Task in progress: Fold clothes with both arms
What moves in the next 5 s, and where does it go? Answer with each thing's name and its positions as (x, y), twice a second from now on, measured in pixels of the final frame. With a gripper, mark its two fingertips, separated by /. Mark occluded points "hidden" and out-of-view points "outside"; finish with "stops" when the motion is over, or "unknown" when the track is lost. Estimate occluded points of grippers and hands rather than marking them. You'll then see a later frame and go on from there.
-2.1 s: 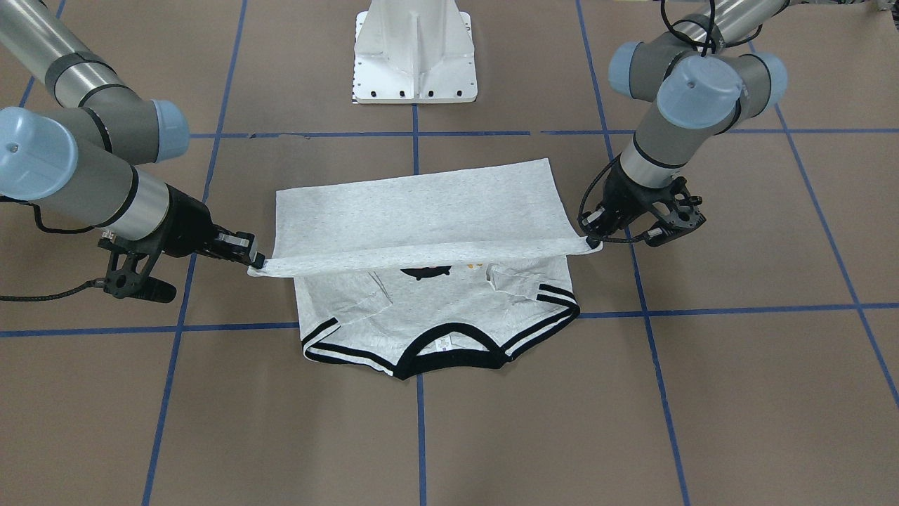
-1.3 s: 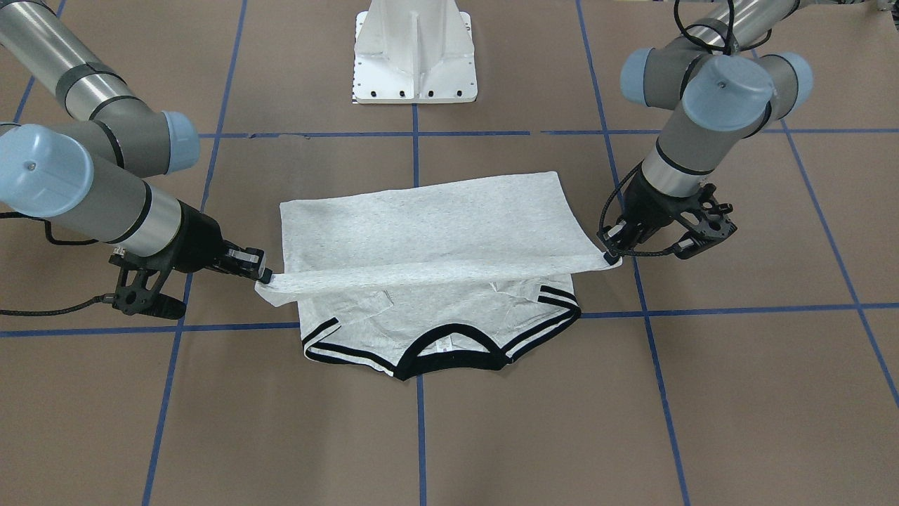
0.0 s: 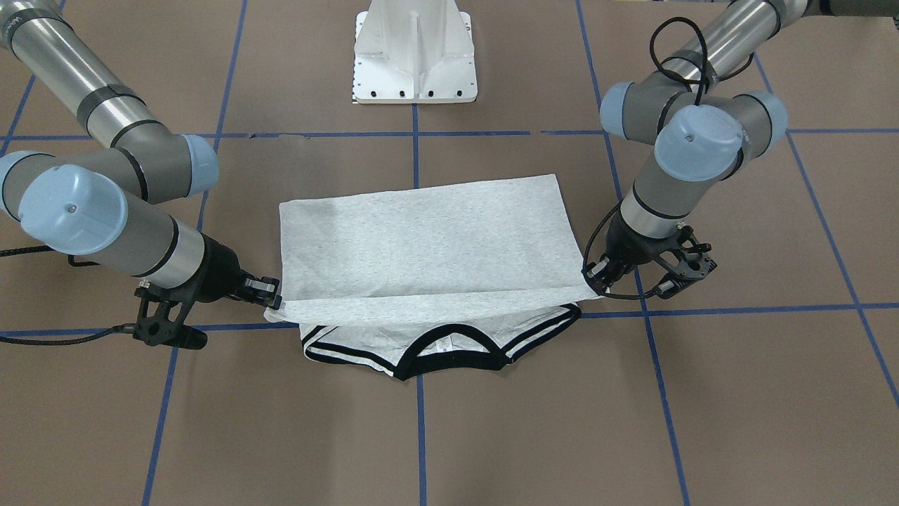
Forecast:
grey T-shirt with black trim: (430, 271) (431, 272) (431, 273) (431, 273) (431, 273) (431, 273) (427, 270) (390, 251) (353, 232) (326, 215) (319, 201)
robot's left gripper: (599, 290)/(598, 291) (602, 287)/(593, 293) (623, 277)/(584, 297) (625, 269)/(584, 289) (627, 261)/(585, 280) (627, 261)/(586, 280) (628, 262)/(587, 281) (627, 261)/(586, 280) (624, 260)/(583, 278) stops
robot's right gripper: (278, 304)/(276, 303) (296, 307)/(279, 305) (315, 298)/(269, 293) (320, 240)/(275, 241) (307, 215)/(263, 215) (307, 213)/(270, 213) (295, 213)/(289, 213) (284, 201)/(283, 201) (230, 162)/(229, 162) (203, 89)/(203, 89) (232, 42)/(221, 42)

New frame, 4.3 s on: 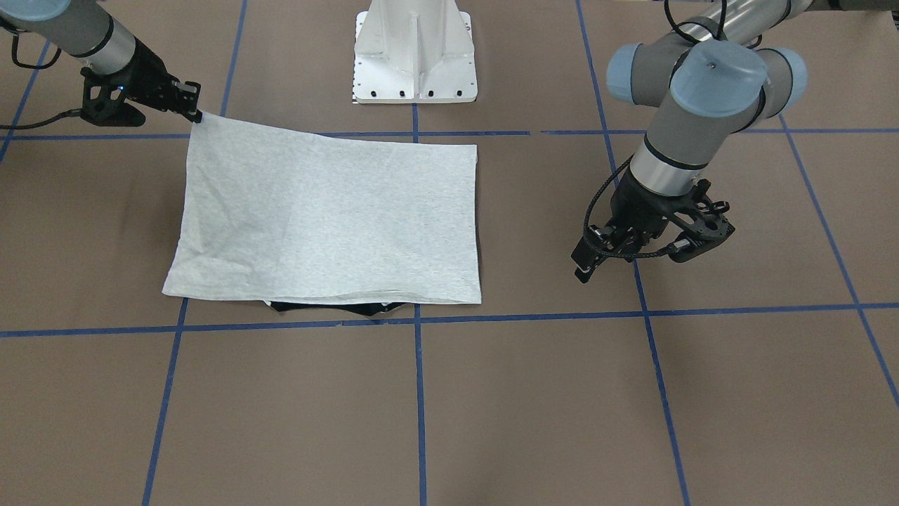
grey T-shirt with black trim: (329, 219) (321, 206) (314, 192) (308, 181) (308, 181) (308, 181) (308, 181) (308, 181) (308, 181) (334, 202) (363, 225)
robot's left gripper: (624, 261)/(582, 279) (622, 258)/(579, 276) (597, 244)/(553, 257) (513, 180)/(473, 191) (472, 140)/(436, 153) (467, 136)/(435, 149) (468, 141)/(438, 153) (457, 147)/(448, 152) (451, 148)/(450, 149) (471, 178)/(470, 179) (507, 224)/(506, 225)
robot's right gripper: (200, 118)/(200, 118) (220, 51)/(218, 51) (260, 48)/(229, 50) (261, 88)/(220, 95) (243, 111)/(202, 117) (242, 112)/(201, 119) (242, 112)/(201, 119) (240, 113)/(199, 119) (238, 117)/(197, 122) (239, 120)/(198, 125) (246, 124)/(205, 130)

